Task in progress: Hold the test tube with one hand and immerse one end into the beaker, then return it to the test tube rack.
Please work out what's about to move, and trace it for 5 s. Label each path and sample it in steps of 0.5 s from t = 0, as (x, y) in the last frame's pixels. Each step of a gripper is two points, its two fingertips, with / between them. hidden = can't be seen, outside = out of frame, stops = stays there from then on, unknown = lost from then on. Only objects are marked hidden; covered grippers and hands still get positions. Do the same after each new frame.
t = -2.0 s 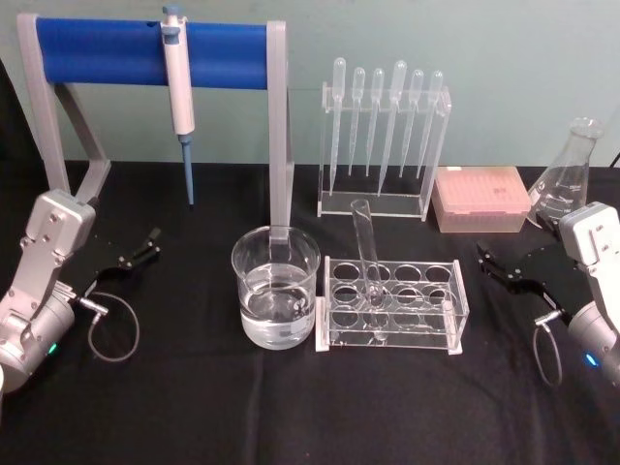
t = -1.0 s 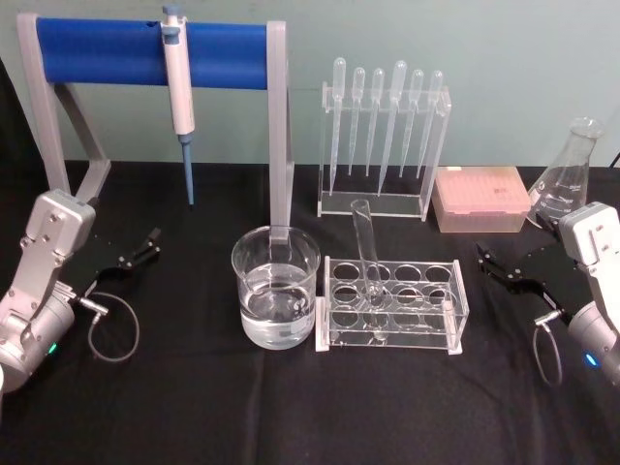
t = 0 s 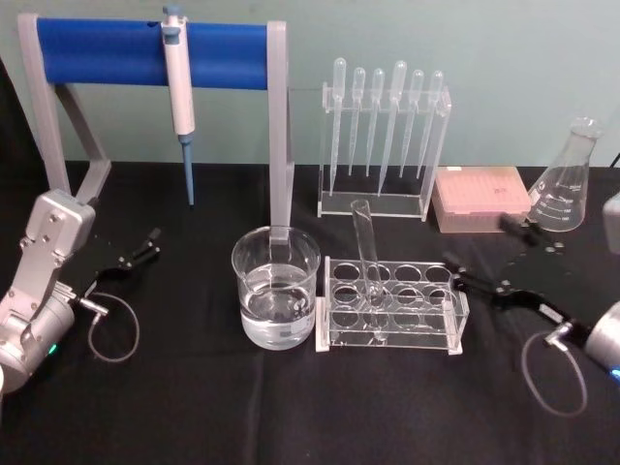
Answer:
glass test tube: (370, 272) (370, 272) (370, 272) (370, 272) (376, 248) (382, 224) (385, 209) stops
robot's right gripper: (449, 263)/(500, 225) (363, 278)/(402, 234) (341, 265)/(375, 223) (350, 252)/(369, 231) (359, 232)/(368, 222) (374, 184)/(386, 174) stops

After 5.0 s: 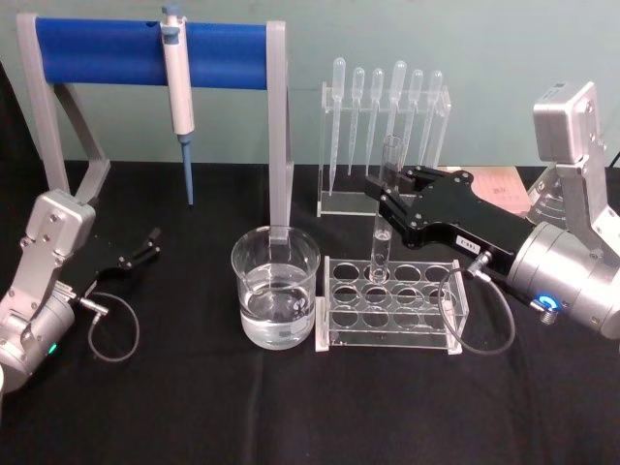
glass test tube: (385, 210) (385, 210) (385, 210) (385, 210) (385, 210) (361, 186) (325, 188) (291, 218) (272, 246) (279, 247) (281, 247)
robot's right gripper: (372, 188)/(383, 178) (372, 188)/(383, 178) (372, 188)/(383, 178) (372, 188)/(383, 178) (372, 188)/(383, 178) (360, 171)/(371, 160) (292, 138)/(304, 127) (262, 185)/(273, 174) (254, 230)/(264, 219) (267, 226)/(278, 216) (266, 229)/(277, 219)

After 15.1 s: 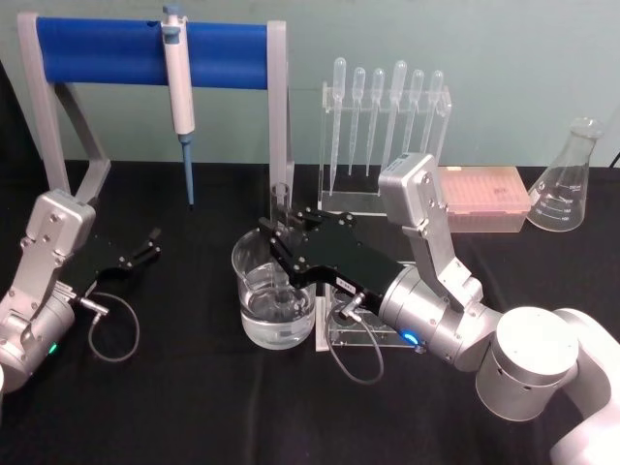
glass test tube: (281, 248) (281, 248) (281, 248) (281, 248) (279, 216) (318, 147) (409, 187) (399, 227) (389, 242) (376, 265) (372, 269)
robot's right gripper: (266, 228)/(277, 218) (266, 228)/(277, 218) (266, 228)/(277, 218) (266, 228)/(277, 218) (262, 193)/(275, 182) (309, 124)/(324, 112) (396, 174)/(410, 164) (386, 206)/(399, 197) (376, 222)/(389, 213) (361, 247)/(373, 237) (354, 264)/(372, 248)

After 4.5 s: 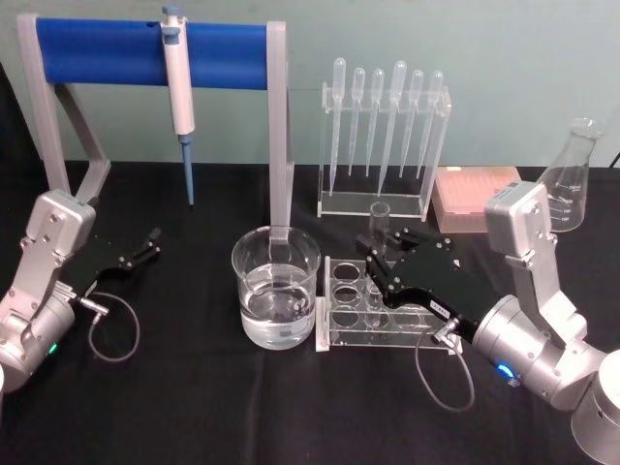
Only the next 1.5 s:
glass test tube: (376, 265) (372, 269) (369, 273) (366, 276)
robot's right gripper: (361, 247)/(373, 237) (354, 264)/(372, 248) (403, 297)/(449, 265) (517, 283)/(582, 266)

